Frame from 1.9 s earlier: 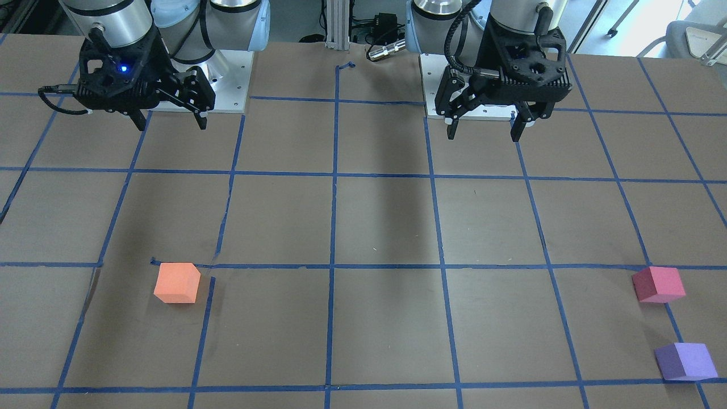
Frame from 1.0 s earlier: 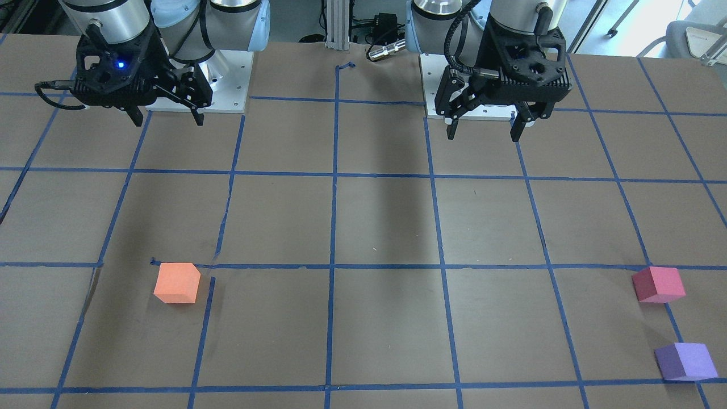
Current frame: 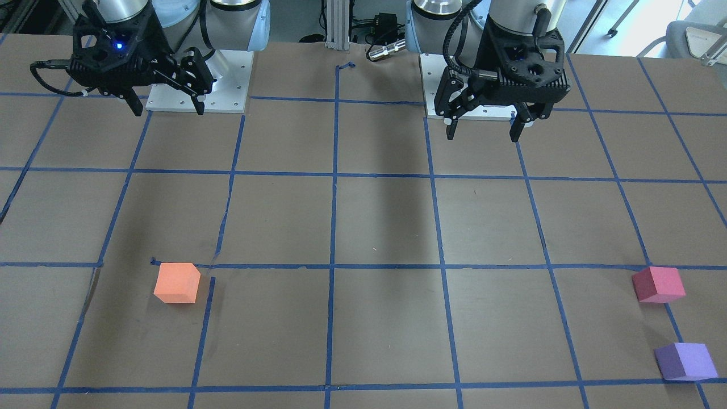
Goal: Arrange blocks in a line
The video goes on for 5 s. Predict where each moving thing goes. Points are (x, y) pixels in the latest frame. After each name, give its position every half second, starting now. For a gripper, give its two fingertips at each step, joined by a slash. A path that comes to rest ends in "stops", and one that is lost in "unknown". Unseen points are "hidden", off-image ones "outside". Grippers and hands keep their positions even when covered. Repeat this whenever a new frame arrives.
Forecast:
orange block: (177, 283) (177, 283) (177, 283) (177, 283) (177, 283) (184, 284) (193, 285) (272, 292) (333, 297) (339, 301) (345, 304)
robot's right gripper: (200, 112)/(143, 113) (200, 139)/(145, 139) (192, 220)/(140, 218) (187, 267)/(140, 264) (196, 285)/(153, 282) (197, 293)/(158, 290) (207, 299)/(179, 297) (291, 300)/(264, 297) (354, 306)/(328, 305) (362, 309)/(337, 309) (363, 312)/(321, 311)

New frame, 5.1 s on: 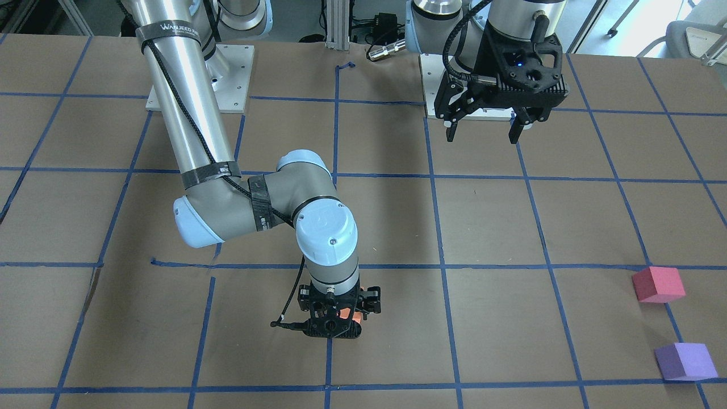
orange block: (346, 304) (346, 304) (346, 304) (346, 304) (346, 304) (346, 304) (347, 304) (348, 304) (404, 307) (503, 311) (601, 315)
robot's left gripper: (510, 146)/(452, 144) (503, 205)/(447, 203) (485, 268)/(433, 267) (440, 301)/(391, 301) (384, 308)/(336, 306) (370, 309)/(324, 307) (367, 310)/(324, 308) (359, 312)/(334, 310) (392, 324)/(367, 324) (509, 339)/(484, 342) (624, 322)/(599, 322)
robot's right gripper: (364, 311)/(320, 309) (339, 276)/(290, 272) (279, 230)/(223, 228) (225, 200)/(166, 206) (216, 176)/(156, 185) (219, 170)/(160, 178) (220, 138)/(162, 147) (214, 125)/(155, 133) (203, 115)/(142, 120) (199, 108)/(138, 111) (200, 108)/(140, 109)

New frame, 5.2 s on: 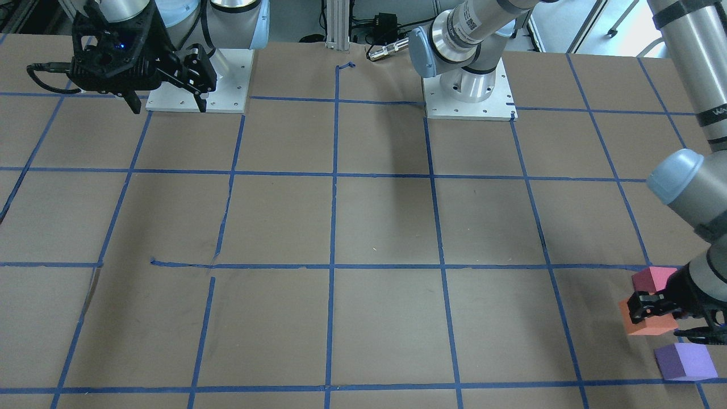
orange block: (646, 317) (658, 318) (670, 320) stops
robot's left gripper: (665, 319)/(640, 319) (707, 320)/(682, 320) (698, 327)/(673, 326) (682, 326)/(659, 325) (680, 325)/(657, 325) (678, 324)/(656, 323) (679, 324)/(656, 324) (695, 322)/(653, 320) (723, 306)/(675, 304) outside/(675, 227) (656, 163)/(602, 165)

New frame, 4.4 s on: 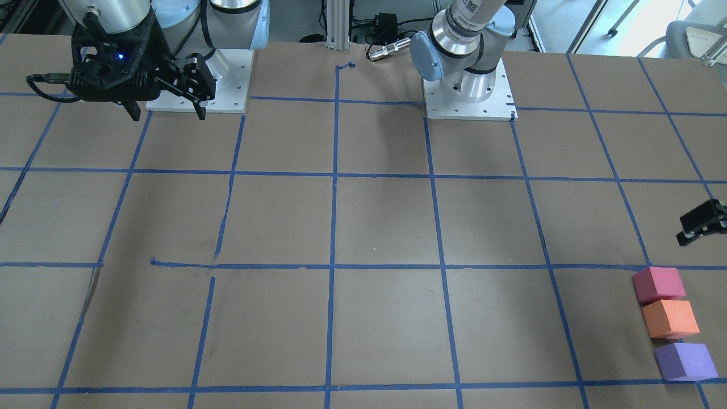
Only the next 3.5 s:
robot's left gripper: outside/(681, 244) (675, 169)/(621, 170) (553, 160)/(498, 163) (513, 167)/(456, 166) (527, 153)/(468, 152) (532, 142)/(473, 142) stops
robot's right gripper: (201, 116)/(141, 117) (201, 115)/(141, 116) (201, 111)/(141, 112) (200, 108)/(139, 109) (197, 105)/(134, 106) stops

